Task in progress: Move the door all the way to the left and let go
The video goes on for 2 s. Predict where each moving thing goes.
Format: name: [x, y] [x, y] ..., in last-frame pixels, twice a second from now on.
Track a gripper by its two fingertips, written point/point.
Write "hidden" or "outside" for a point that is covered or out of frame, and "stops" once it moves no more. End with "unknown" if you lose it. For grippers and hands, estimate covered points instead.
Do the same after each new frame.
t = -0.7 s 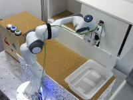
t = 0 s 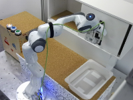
gripper: [101, 34]/[94, 31] [102, 34]/[94, 31] [101, 34]/[96, 32] [99, 33]/[97, 32] [97, 33]/[95, 32]

